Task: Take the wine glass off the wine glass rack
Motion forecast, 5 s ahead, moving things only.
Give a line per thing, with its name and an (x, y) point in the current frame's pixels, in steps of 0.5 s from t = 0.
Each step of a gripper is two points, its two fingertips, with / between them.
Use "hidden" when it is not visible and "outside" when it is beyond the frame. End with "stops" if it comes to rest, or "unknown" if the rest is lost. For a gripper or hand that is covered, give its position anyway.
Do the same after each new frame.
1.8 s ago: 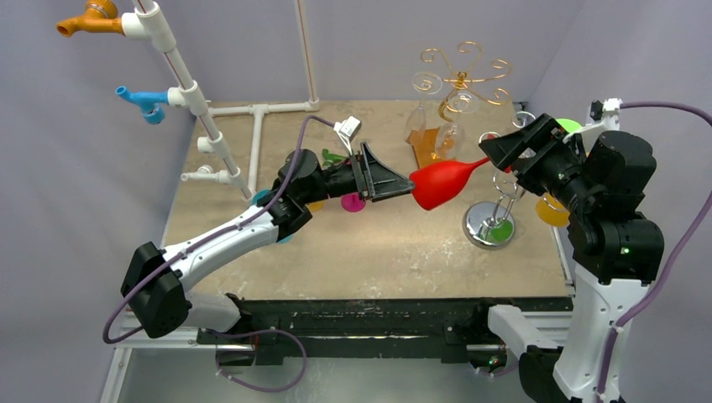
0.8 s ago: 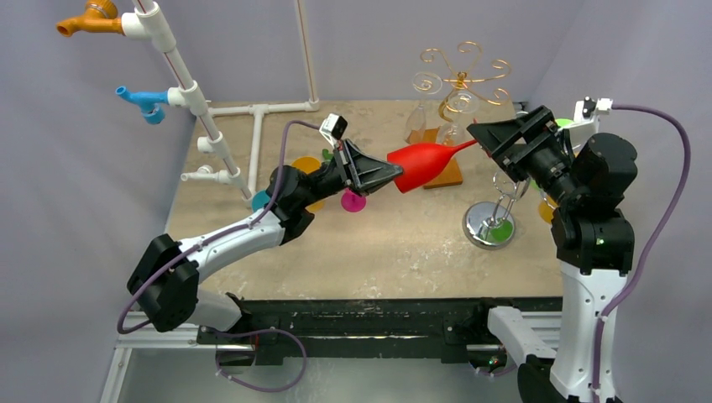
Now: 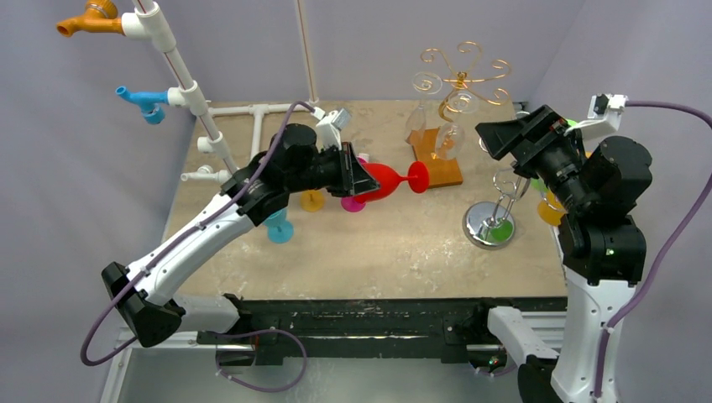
red wine glass: (386, 180) (378, 203) (378, 207) (385, 206) (391, 206) stops
robot's left gripper: (379, 184)/(379, 184) (381, 209)/(381, 209) (384, 214)/(384, 214) (386, 210)/(390, 214) (385, 201)/(400, 213) (384, 185)/(409, 205) (368, 178)/(396, 201) (369, 186)/(395, 211) (370, 189)/(395, 214) stops
robot's right gripper: (481, 124)/(505, 139) (480, 113)/(508, 127) (492, 107)/(522, 123) (488, 113)/(518, 129) (490, 115)/(521, 131) (502, 121)/(535, 140) (541, 135)/(578, 162) (568, 135)/(608, 166) (565, 110)/(603, 136) (556, 114)/(592, 135) (549, 115)/(587, 134)

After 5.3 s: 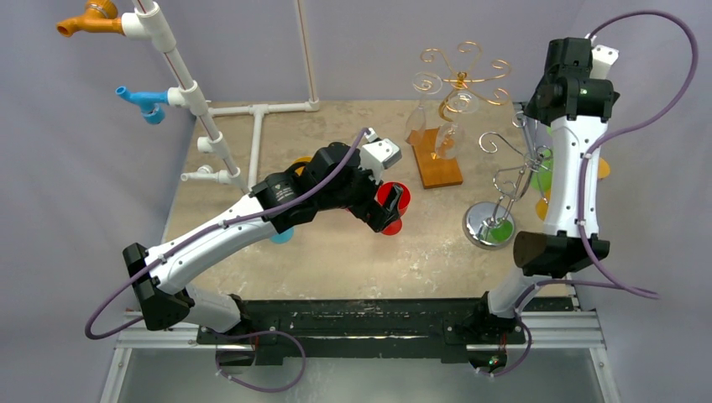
green wine glass: (553, 163) (548, 150) (547, 146) (547, 146) (547, 146) (547, 146) (547, 146) (547, 146) (548, 146) (551, 153) (558, 163)
robot's right gripper: (546, 117)/(583, 134) (547, 123)/(582, 138) (548, 123)/(582, 138) (548, 119)/(584, 135) (548, 118)/(585, 135) (550, 117)/(581, 132) (556, 116)/(575, 124) (555, 116)/(570, 123) (556, 116)/(568, 122) stops

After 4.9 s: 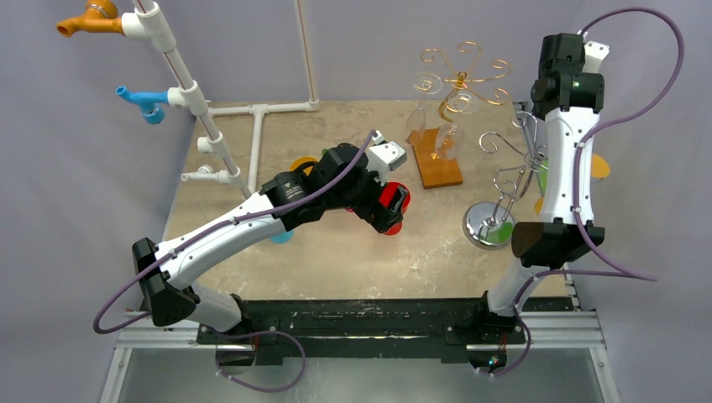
robot's right gripper: (554, 118)/(563, 122) (554, 116)/(564, 121) (557, 113)/(569, 119) (548, 107)/(585, 125) (549, 114)/(586, 132) (553, 116)/(590, 135) (556, 118)/(589, 134) (563, 121)/(586, 133) (553, 117)/(591, 136) stops

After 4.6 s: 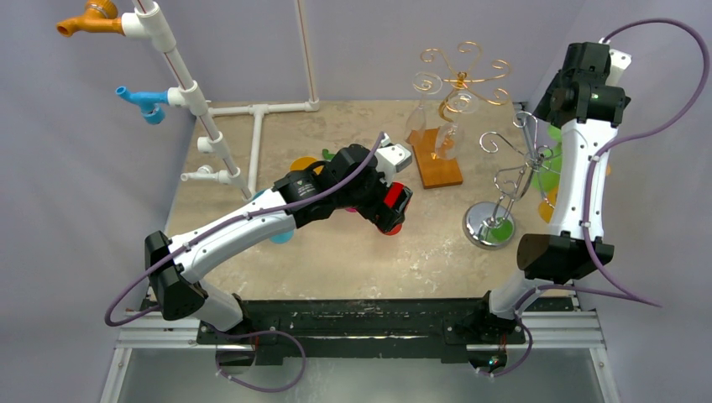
robot's right gripper: (553, 118)/(591, 136) (553, 120)/(591, 138) (551, 120)/(589, 137) (550, 119)/(588, 137) (549, 119)/(586, 136) (552, 120)/(585, 135) (552, 120)/(585, 135) (553, 120)/(586, 135) (558, 119)/(591, 134) (564, 118)/(596, 134) (568, 118)/(600, 134)

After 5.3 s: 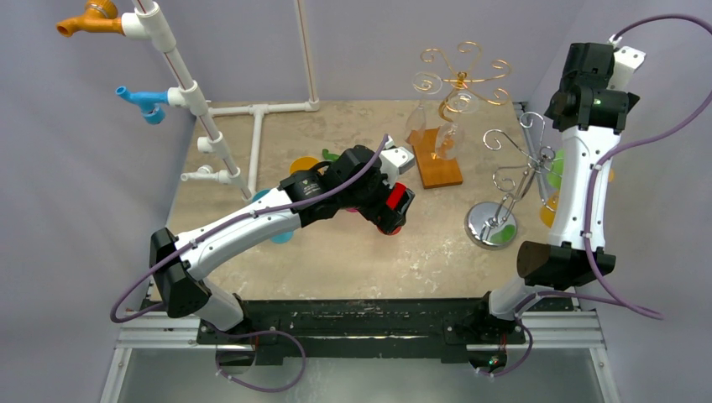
green wine glass: (567, 160) (570, 160) (571, 160) (566, 159) (558, 158) (551, 154) (548, 140) (550, 123) (557, 97) (564, 68) (533, 57)
robot's left gripper: (380, 198)/(404, 221) (380, 198)/(404, 221) (380, 198)/(404, 221) (380, 198)/(404, 222) (380, 198)/(404, 222) (380, 198)/(404, 222) (380, 199)/(405, 222) (381, 197)/(406, 220) (385, 191)/(410, 214) (403, 163)/(431, 184) (415, 108)/(441, 120)
robot's right gripper: (570, 118)/(602, 134) (574, 115)/(605, 132) (575, 116)/(607, 133) (578, 119)/(609, 138) (564, 121)/(595, 139) (555, 113)/(586, 131) (551, 103)/(581, 120) (555, 86)/(584, 104) (569, 57)/(599, 78) (589, 31)/(619, 57) (568, 28)/(594, 54)

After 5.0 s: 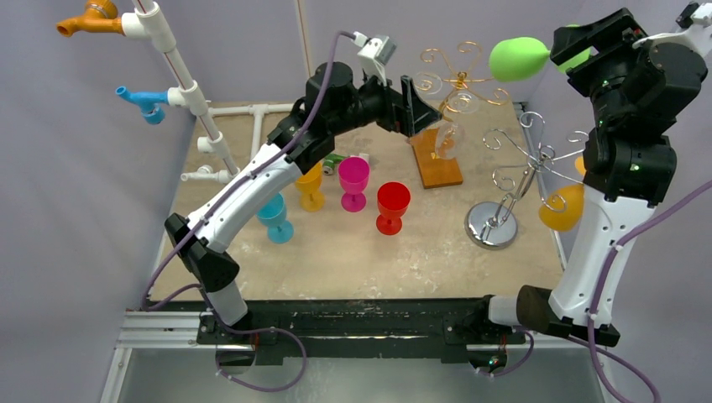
green wine glass: (530, 57) (471, 60) (443, 70) (437, 86) (411, 107) (333, 177) (294, 231) (301, 226) (306, 222) stops
robot's left gripper: (415, 103)/(441, 114) (407, 72)/(416, 76) (408, 73)/(407, 75) (408, 92)/(408, 92) (387, 116)/(387, 116) (323, 187)/(323, 187) (304, 236)/(304, 236) (312, 230)/(312, 230) (317, 224)/(321, 226) (315, 216)/(327, 221) (311, 210)/(328, 217)
robot's right gripper: (563, 30)/(588, 55) (512, 32)/(527, 50) (492, 38)/(501, 56) (485, 54)/(491, 70) (483, 89)/(499, 99) (481, 133)/(505, 141) (462, 139)/(488, 145) (452, 144)/(482, 148) (477, 153)/(509, 159) (492, 157)/(528, 168) (500, 155)/(536, 168)

